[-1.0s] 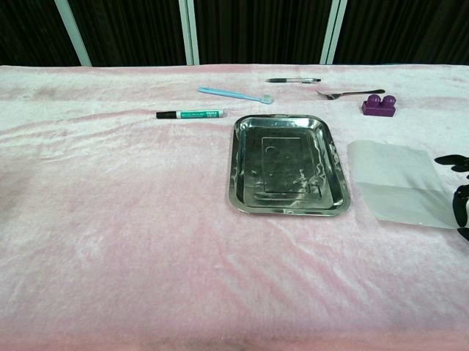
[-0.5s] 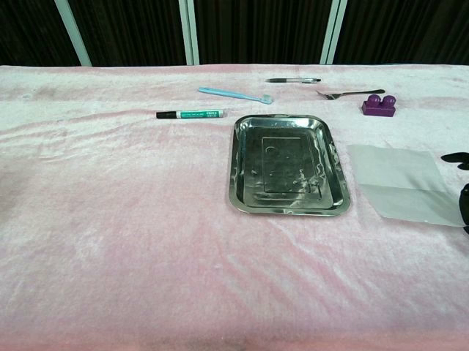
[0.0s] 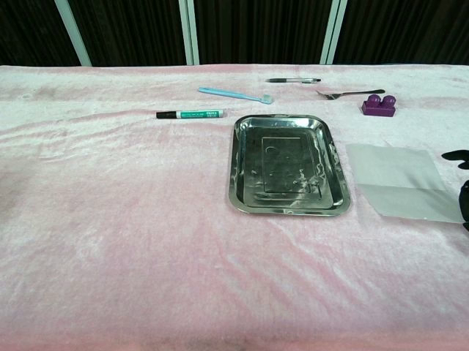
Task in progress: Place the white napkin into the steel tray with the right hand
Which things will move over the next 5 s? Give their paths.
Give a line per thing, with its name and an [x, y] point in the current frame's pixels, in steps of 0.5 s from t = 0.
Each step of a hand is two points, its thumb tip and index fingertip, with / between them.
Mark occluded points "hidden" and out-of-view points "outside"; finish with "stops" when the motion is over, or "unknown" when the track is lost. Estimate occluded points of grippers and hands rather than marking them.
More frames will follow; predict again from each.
white napkin: [402, 183] [383, 159] [349, 142] [323, 166] [305, 178] [305, 172] [296, 169] [289, 165] [290, 160] [294, 156] [293, 156]
five-fingered robot hand: [464, 224]/[467, 220] [449, 188]/[452, 184] [414, 152]/[418, 148] [392, 181]/[395, 176] [370, 195]/[374, 189] [356, 202]/[359, 197] [341, 200]/[345, 196] [329, 197]/[332, 193] [328, 191]/[331, 186] stops

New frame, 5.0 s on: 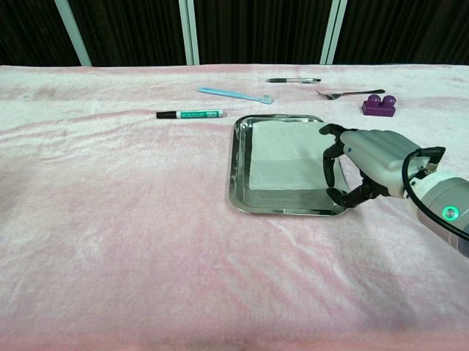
white napkin: [293, 156] [293, 157] [292, 159] [291, 164] stops
five-fingered robot hand: [327, 190]/[331, 186] [328, 193]/[331, 188] [326, 194]/[324, 188] [325, 202]/[312, 181] [325, 187]/[309, 161] [305, 179]/[288, 150] [297, 187]/[282, 160] [293, 192]/[278, 166] [291, 189]/[277, 162] [289, 177]/[275, 149] [309, 145]/[294, 109]

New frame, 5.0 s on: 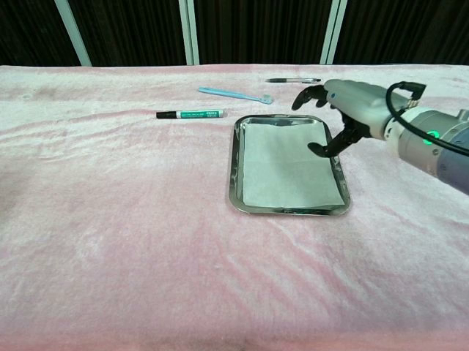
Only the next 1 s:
five-fingered robot hand: [309, 145]/[294, 109] [437, 132]/[418, 56] outside

